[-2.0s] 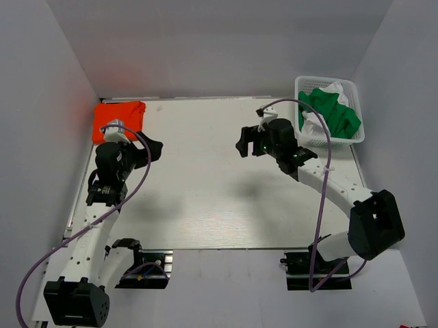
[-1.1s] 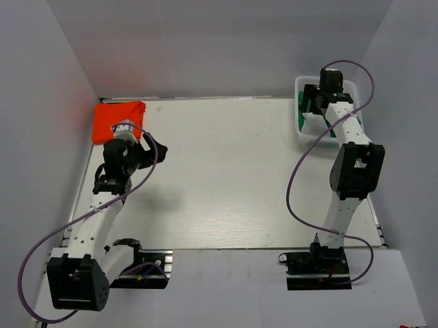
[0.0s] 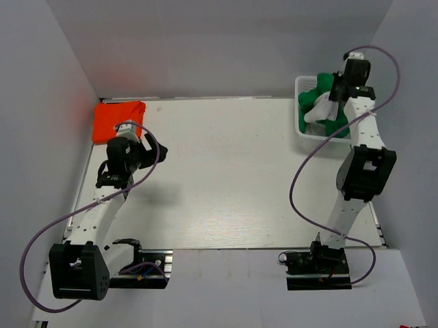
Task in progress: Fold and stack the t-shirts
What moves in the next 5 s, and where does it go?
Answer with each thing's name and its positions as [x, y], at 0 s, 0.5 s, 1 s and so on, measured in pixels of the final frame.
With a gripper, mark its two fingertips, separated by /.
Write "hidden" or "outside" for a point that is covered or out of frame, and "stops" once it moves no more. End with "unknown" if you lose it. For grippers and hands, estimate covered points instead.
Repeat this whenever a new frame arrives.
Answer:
white t-shirt: [324, 111] [311, 92] [269, 92] [227, 144] [221, 181] [221, 181] [221, 181] [220, 177] stops
green t-shirt: [324, 106] [301, 57] [253, 63] [220, 119] [233, 155] [233, 155] [231, 156] [231, 145] [246, 117] [299, 75] [342, 106]
robot's left gripper: [148, 154]/[166, 149] [146, 149]/[165, 145] [148, 148]/[166, 144] [149, 151]/[167, 147] [149, 153]/[167, 148] [152, 156]/[169, 151] [153, 157]/[171, 152] [155, 158]/[172, 153] [156, 157]/[173, 153] [156, 157]/[173, 153] [162, 164]/[178, 160]
robot's right gripper: [335, 95]/[335, 95] [338, 24]/[338, 24] [279, 22]/[279, 22] [246, 105]/[246, 105] [237, 149]/[252, 145] [237, 139]/[255, 135] [229, 147]/[238, 146] [236, 127]/[237, 127] [252, 85]/[253, 85] [326, 36]/[327, 36] [344, 78]/[345, 78]

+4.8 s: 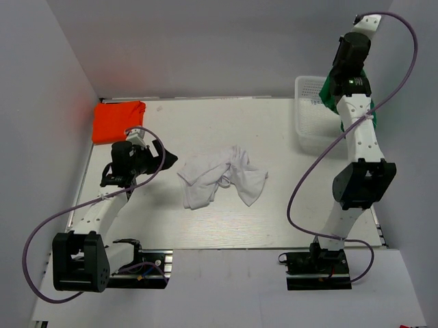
white t-shirt: [220, 176] [220, 176] [220, 176] [220, 176] [220, 176] [219, 176] [223, 153] [223, 148] [217, 163] [217, 178] [224, 181]
green t-shirt: [347, 99] [330, 121] stops
robot's left gripper: [160, 161]/[177, 157] [166, 167]/[181, 163] [178, 183]/[195, 180] [187, 180]/[195, 179] [193, 175]/[193, 175] [189, 166]/[189, 166] [164, 121]/[164, 121] [129, 112]/[129, 112] [119, 100]/[119, 100] [137, 127]/[156, 120] [155, 137]/[175, 131]
robot's right gripper: [352, 53]/[353, 53] [334, 100]/[335, 100] [315, 104]/[335, 110] [261, 141]/[281, 141] [239, 168]/[258, 164] [237, 163]/[237, 163] [275, 118]/[275, 118] [309, 97]/[309, 97] [308, 95]/[308, 95] [255, 124]/[261, 121] [252, 133]/[271, 130]

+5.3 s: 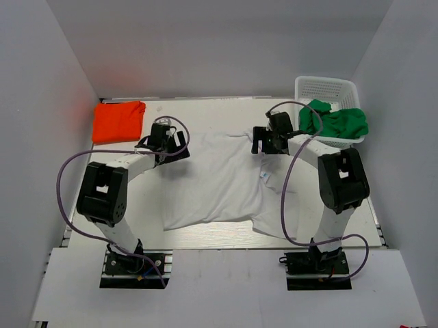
white t-shirt: [224, 181] [225, 175] [226, 170] [225, 168] [224, 162] [224, 159] [224, 159] [224, 159] [224, 159] [224, 161] [223, 164]
robot's left gripper: [169, 159]/[188, 154] [160, 161]/[179, 155] [156, 161]/[176, 156] [158, 147]/[177, 142] [159, 134]/[176, 128] [156, 128]/[175, 120] [148, 202]/[164, 188] [160, 203]/[161, 203] [159, 200]/[159, 200] [156, 200]/[156, 200] [155, 199]/[155, 199]
robot's right gripper: [253, 151]/[271, 151] [245, 113]/[262, 115] [258, 122]/[277, 124] [260, 160]/[278, 164] [262, 154]/[279, 159] [263, 144]/[282, 148] [276, 168]/[295, 175] [267, 188]/[287, 192] [268, 219]/[284, 220] [279, 214]/[279, 214] [279, 211]/[279, 211]

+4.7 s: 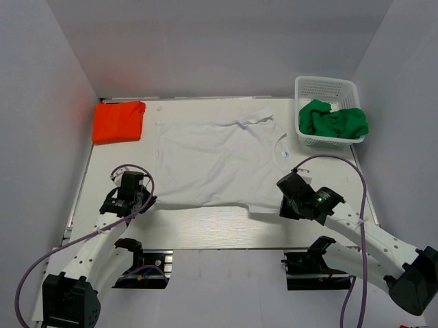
white t-shirt: [223, 164] [223, 163] [223, 153] [224, 151] [224, 151] [224, 151] [222, 165] [223, 176] stops
robot's left gripper: [153, 200]/[153, 200] [155, 192]/[155, 192] [154, 165]/[154, 165] [146, 162]/[159, 148] [155, 153]/[170, 139] [163, 157]/[178, 144] [157, 180]/[173, 167] [146, 147]/[164, 134] [151, 151]/[167, 141] [160, 145]/[160, 145] [160, 144]/[160, 144]
robot's right gripper: [282, 213]/[282, 213] [273, 194]/[273, 194] [277, 158]/[277, 158] [265, 141]/[272, 143] [246, 154]/[263, 156] [241, 154]/[257, 157] [245, 177]/[262, 179] [250, 151]/[268, 153] [255, 138]/[274, 143] [254, 134]/[271, 139] [252, 128]/[267, 133]

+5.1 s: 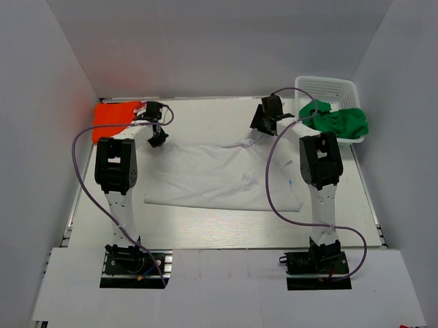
white t-shirt: [223, 176] [223, 176] [222, 180] [223, 186] [223, 188] [223, 187] [220, 180] [219, 167] [221, 169] [221, 180] [221, 180]
robot's left gripper: [160, 144]/[160, 144] [158, 147]/[158, 147] [151, 150]/[151, 150] [152, 165]/[152, 165] [137, 184]/[154, 170] [160, 172]/[176, 160] [164, 192]/[181, 181] [209, 201]/[228, 196] [217, 212]/[238, 211] [199, 230]/[222, 231] [194, 193]/[217, 192]
robot's right gripper: [254, 126]/[264, 130] [261, 133]/[261, 133] [271, 142]/[271, 142] [274, 171]/[274, 171] [258, 191]/[277, 193] [248, 181]/[266, 183] [241, 162]/[258, 166] [213, 132]/[228, 133] [214, 132]/[229, 131] [221, 134]/[238, 131] [226, 153]/[244, 149]

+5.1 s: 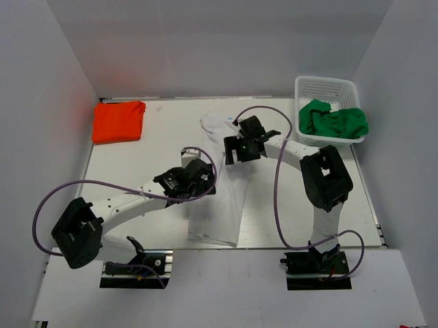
white t-shirt: [221, 180] [221, 172] [222, 163] [222, 163] [222, 163] [222, 157] [222, 145] [222, 140] [222, 136] stops
robot's left gripper: [190, 188]/[212, 186] [189, 194]/[210, 193] [189, 217]/[207, 217] [202, 224]/[208, 223] [205, 224]/[205, 224] [208, 204]/[208, 204] [204, 156]/[204, 156] [201, 141]/[201, 141] [191, 131]/[210, 128] [188, 162]/[207, 159] [198, 171]/[203, 170]
robot's right gripper: [226, 162]/[244, 159] [222, 147]/[238, 146] [225, 155]/[240, 152] [236, 197]/[252, 196] [244, 216]/[247, 216] [241, 200]/[241, 200] [236, 150]/[236, 150] [237, 138]/[237, 138] [230, 132]/[246, 135] [233, 156]/[249, 159] [233, 164]/[245, 167]

